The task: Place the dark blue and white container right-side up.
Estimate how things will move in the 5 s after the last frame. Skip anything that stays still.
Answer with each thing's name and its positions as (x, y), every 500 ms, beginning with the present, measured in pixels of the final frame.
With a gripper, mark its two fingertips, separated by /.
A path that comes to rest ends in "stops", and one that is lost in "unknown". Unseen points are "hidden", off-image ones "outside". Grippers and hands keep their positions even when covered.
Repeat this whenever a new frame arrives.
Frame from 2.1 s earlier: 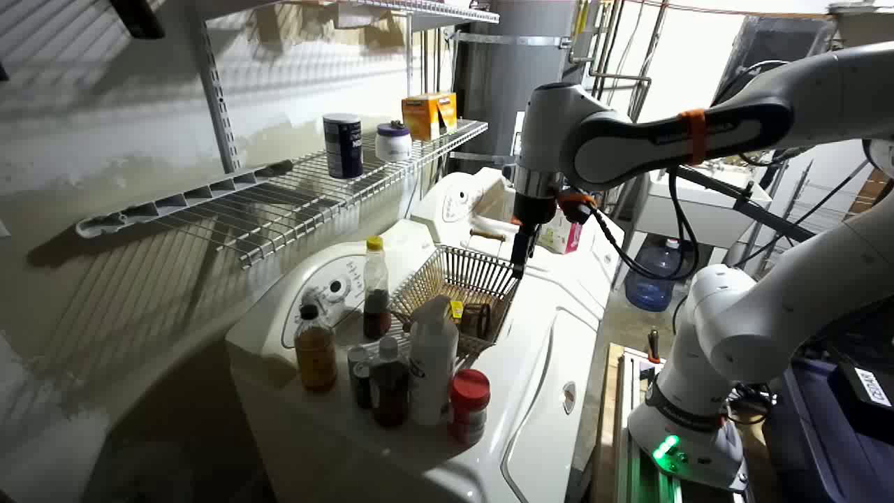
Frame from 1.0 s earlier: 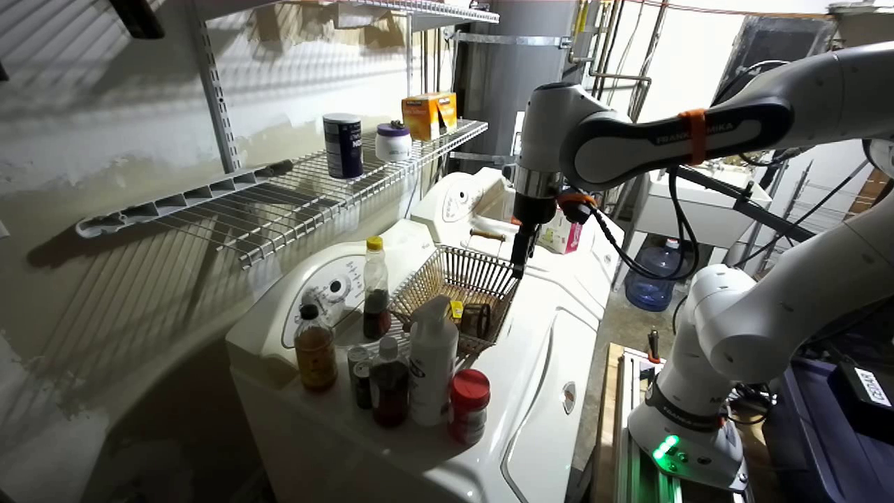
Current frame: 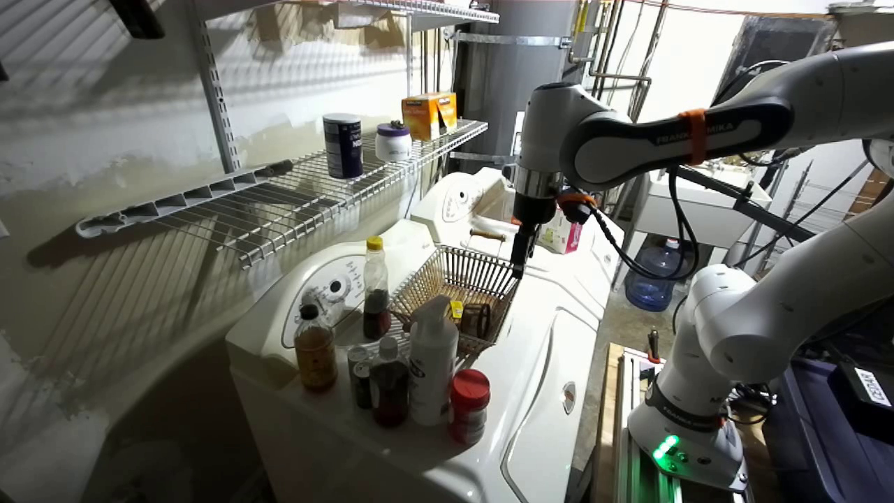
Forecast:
gripper: (527, 257)/(517, 276) (497, 239)/(495, 262) (461, 199)/(459, 223) (459, 198)/(457, 222) (452, 186)/(447, 210) (423, 145)/(412, 163) (394, 128)/(378, 141) (381, 119)/(362, 130) (375, 114)/(353, 123) (366, 118)/(342, 126) (361, 122)/(336, 127)

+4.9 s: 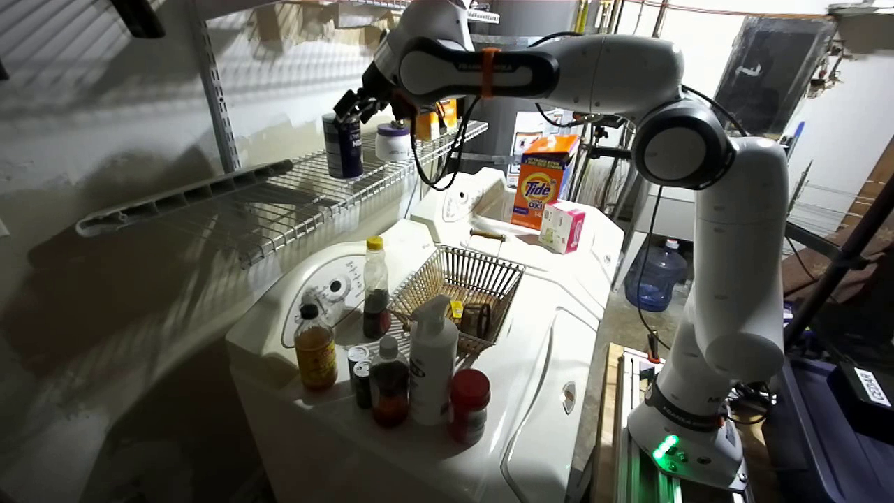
dark blue and white container: (342, 145) (344, 145) (342, 145) (336, 144) (328, 148) (323, 151) (322, 156) (320, 160) (327, 169) stops
gripper: (361, 121)/(336, 127) (361, 130)/(335, 135) (356, 130)/(335, 138) (346, 126)/(329, 143) (335, 127)/(325, 152) (324, 131)/(323, 163) (317, 136)/(324, 169) (312, 142)/(326, 175) (330, 149)/(349, 184) (330, 147)/(348, 183) (338, 121)/(351, 160)

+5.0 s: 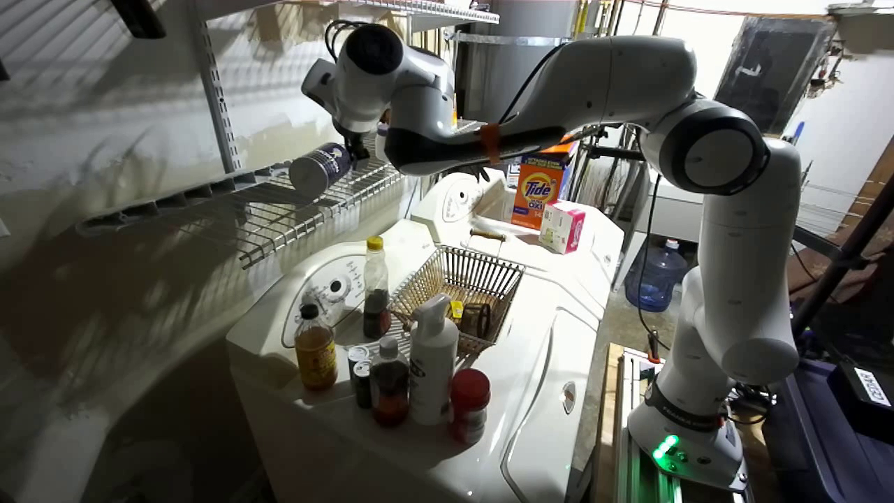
gripper: (338, 121)/(351, 160) (360, 111)/(361, 148) (366, 110)/(361, 143) (360, 109)/(350, 141) (360, 108)/(336, 129) (375, 123)/(342, 136) (375, 136)/(337, 139) (371, 139)/(331, 138) (364, 145)/(323, 135) (358, 152)/(319, 139) (355, 160)/(317, 147)

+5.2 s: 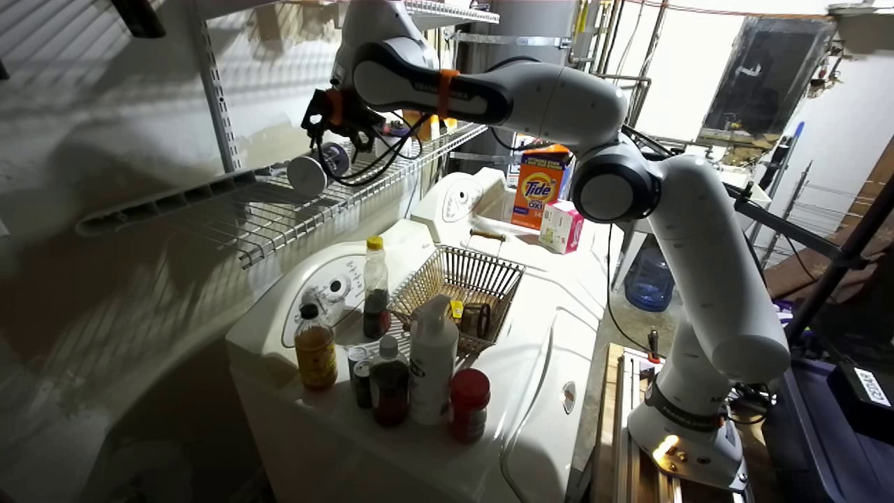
dark blue and white container: (319, 168) (322, 168) (319, 162) (315, 155) (305, 146) (286, 136) (294, 133) (303, 132) (310, 133) (310, 137) (301, 145)
gripper: (352, 161)/(315, 147) (351, 165)/(316, 149) (350, 167)/(317, 150) (344, 157)/(311, 141) (324, 134)/(289, 121) (300, 118)/(265, 109) (301, 112)/(268, 110) (308, 110)/(279, 108) (321, 108)/(293, 105) (312, 113)/(286, 119) (299, 111)/(277, 124)

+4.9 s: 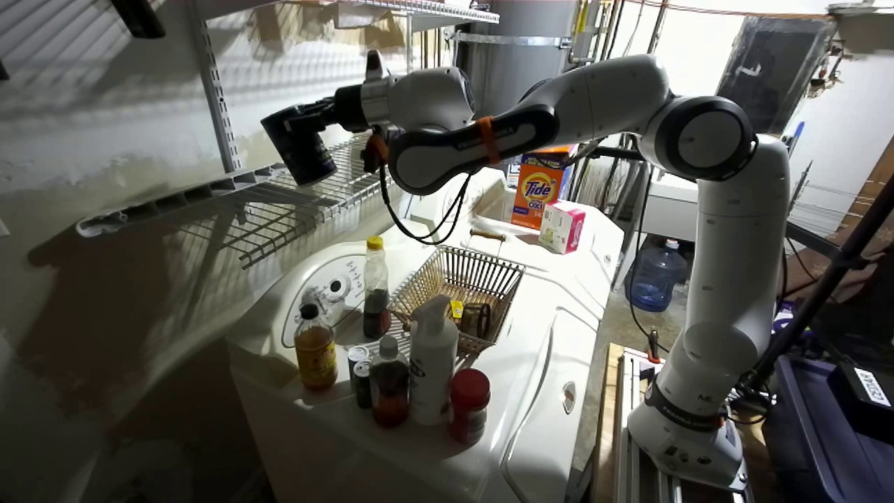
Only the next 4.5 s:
dark blue and white container: (299, 145) (311, 143) (324, 140) (329, 147) (332, 147) (339, 148) stops
gripper: (298, 113)/(276, 126) (312, 109)/(293, 124) (325, 107)/(306, 121) (328, 118)/(309, 132) (330, 117)/(310, 133) (337, 90)/(316, 110) (345, 78)/(326, 101) (363, 84)/(347, 109) (371, 100)/(356, 126) (389, 112)/(371, 137)

